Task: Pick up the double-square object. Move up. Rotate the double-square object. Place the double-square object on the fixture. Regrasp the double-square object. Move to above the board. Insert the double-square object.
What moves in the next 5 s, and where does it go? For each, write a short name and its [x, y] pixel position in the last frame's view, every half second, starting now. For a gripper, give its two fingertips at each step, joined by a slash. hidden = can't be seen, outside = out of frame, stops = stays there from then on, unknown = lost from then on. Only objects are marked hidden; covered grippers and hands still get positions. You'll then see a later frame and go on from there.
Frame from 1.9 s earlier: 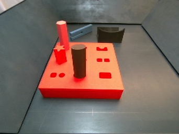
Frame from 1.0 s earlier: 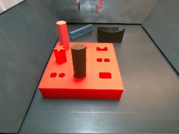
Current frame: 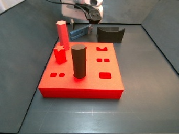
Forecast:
blue double-square peg: [81, 32] [81, 32] [81, 32] [81, 31] [81, 27] [79, 20] [79, 16] [78, 13] stops
gripper: [89, 33]/[75, 30] [88, 35]/[75, 32] [85, 34]/[78, 33] [85, 34]/[78, 33] [85, 30]/[79, 29] [85, 23]/[78, 21] [84, 15]/[77, 14] [83, 16]/[77, 14] [82, 16]/[78, 14] [81, 16]/[79, 13] [79, 16]/[81, 13]

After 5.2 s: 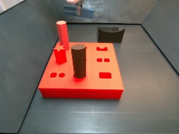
blue double-square peg: [79, 12] [79, 12] [79, 12] [79, 12] [79, 12] [79, 19] [80, 27] [80, 31] stops
gripper: [79, 16]/[81, 14] [78, 16]/[82, 14] [77, 15]/[83, 14] [77, 15]/[84, 14] [76, 15]/[84, 15] [77, 22]/[84, 22] [77, 31]/[83, 31] [74, 32]/[88, 33] [73, 23]/[88, 24] [72, 14]/[88, 14] [72, 17]/[87, 15]

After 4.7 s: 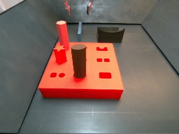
gripper: [72, 15]/[88, 15] [72, 17]/[87, 15] [74, 18]/[85, 14] [77, 19]/[82, 14] [80, 19]/[80, 13] [83, 19]/[77, 13] [85, 19]/[75, 14] [87, 18]/[73, 14] [88, 17]/[72, 15] [88, 19]/[72, 18] [87, 28]/[72, 27]

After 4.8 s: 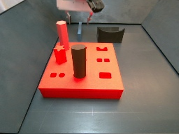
blue double-square peg: [80, 31] [80, 31] [80, 31] [79, 27] [79, 21] [78, 12] [78, 1] [86, 1] [96, 3] [105, 2] [113, 1]
gripper: [87, 25]/[72, 24] [87, 33]/[73, 32] [87, 35]/[73, 34] [84, 33]/[77, 32] [84, 25]/[77, 24] [84, 15]/[76, 15] [83, 3]/[75, 3] [91, 3]/[83, 4] [101, 6]/[92, 7] [111, 9]/[102, 10] [118, 4]/[109, 5]

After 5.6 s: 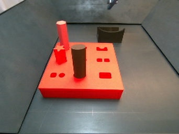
blue double-square peg: [113, 2] [113, 10] [113, 17] [111, 23] [109, 27] [109, 28] stops
gripper: [118, 4]/[110, 4] [118, 6]/[109, 6] [116, 21]/[108, 21] [116, 29]/[108, 28] [120, 29]/[104, 28] [123, 17]/[106, 17] [127, 5]/[107, 4] outside outside outside outside

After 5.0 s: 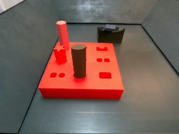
blue double-square peg: [109, 28] [109, 28] [109, 28] [109, 28] [109, 28] [109, 28] hidden [106, 19] [105, 6] [103, 0] hidden
gripper: outside outside outside outside [124, 12]/[105, 12] [122, 25]/[104, 26] [116, 32]/[109, 32] [112, 21]/[105, 21] [110, 7]/[101, 7] outside outside

